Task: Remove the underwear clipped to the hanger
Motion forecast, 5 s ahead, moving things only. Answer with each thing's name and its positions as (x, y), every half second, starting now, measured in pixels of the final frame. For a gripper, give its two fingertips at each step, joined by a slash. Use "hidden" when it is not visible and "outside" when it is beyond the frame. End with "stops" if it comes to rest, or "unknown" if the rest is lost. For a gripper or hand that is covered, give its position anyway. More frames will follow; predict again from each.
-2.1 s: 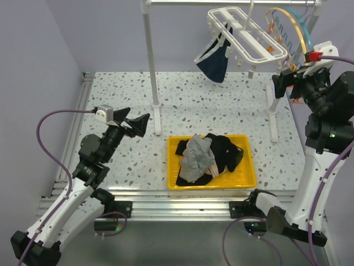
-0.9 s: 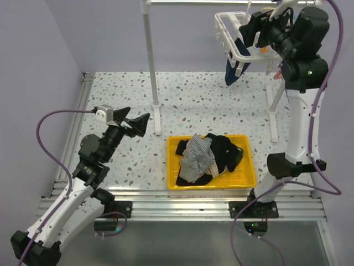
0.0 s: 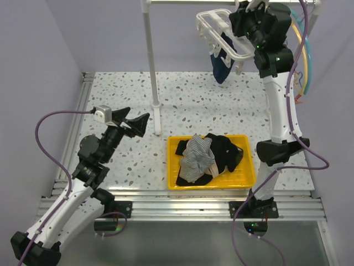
navy blue underwear: (222, 60) (183, 63) (182, 63) (195, 62) (208, 64) (219, 64) (220, 69) (222, 72) (222, 81) (232, 95) (250, 89)
white rectangular clip hanger: (230, 35) (202, 37) (202, 37) (205, 37) (199, 36) (195, 36) (194, 36) (195, 36) (197, 36) (196, 36) (201, 35)
robot's left gripper: (130, 107)/(148, 113) (129, 108)/(147, 113) (130, 108)/(148, 113) (130, 108)/(148, 114) (125, 110)/(144, 115) (124, 112)/(143, 116) (121, 113)/(139, 116) (122, 111)/(140, 114) (136, 108)/(152, 114) (143, 103)/(158, 112) (144, 102)/(159, 111)
robot's right gripper: (230, 14)/(232, 14) (203, 18)/(207, 16) (209, 28)/(230, 12) (203, 94)/(209, 65) (196, 128)/(204, 111) (204, 101)/(220, 95) (221, 81)/(238, 80) (218, 76)/(218, 75) (217, 85)/(218, 85) (227, 102)/(227, 102) (254, 86)/(254, 86)

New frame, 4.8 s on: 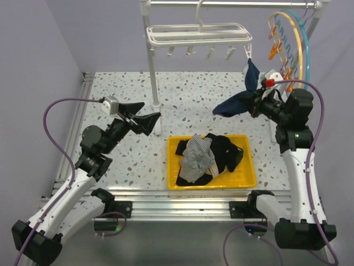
navy blue underwear: (241, 94) (256, 87) (254, 95) (243, 104) (240, 108) (239, 109) (239, 110) (237, 123) (236, 125) (235, 125) (234, 140)
robot's left gripper: (144, 103)/(159, 112) (144, 99)/(159, 109) (174, 77)/(186, 79) (220, 84)/(233, 80) (230, 69)/(248, 65) (231, 66)/(247, 64) (236, 61)/(247, 59) (240, 60)/(245, 59) (227, 62)/(246, 60) (205, 84)/(224, 87) (171, 111)/(190, 121)
robot's right gripper: (240, 97)/(240, 97) (263, 81)/(264, 81) (258, 93)/(259, 93) (245, 112)/(246, 112) (243, 113)/(243, 112) (242, 115)/(242, 114) (241, 115)/(242, 115) (241, 115)/(242, 115) (242, 114)/(242, 114) (241, 113)/(241, 112) (240, 128)/(240, 127)

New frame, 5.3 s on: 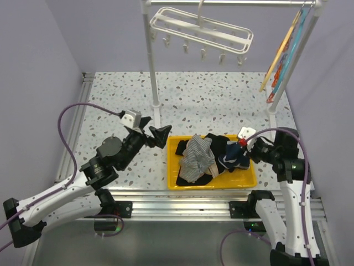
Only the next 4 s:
navy blue underwear: (235, 156) (235, 167) stops
robot's left gripper: (151, 117)/(170, 125) (137, 127)/(158, 131) (131, 135)/(152, 136) (118, 132)/(140, 130) (97, 124)/(116, 117) (91, 131)/(111, 125) stops
robot's right gripper: (240, 147)/(241, 147) (240, 169)/(240, 167) (243, 161)/(253, 142) (249, 141)/(270, 134) (258, 136)/(281, 137) (264, 136)/(286, 140) (271, 133)/(292, 141) (276, 135)/(297, 145) (276, 135)/(297, 145)

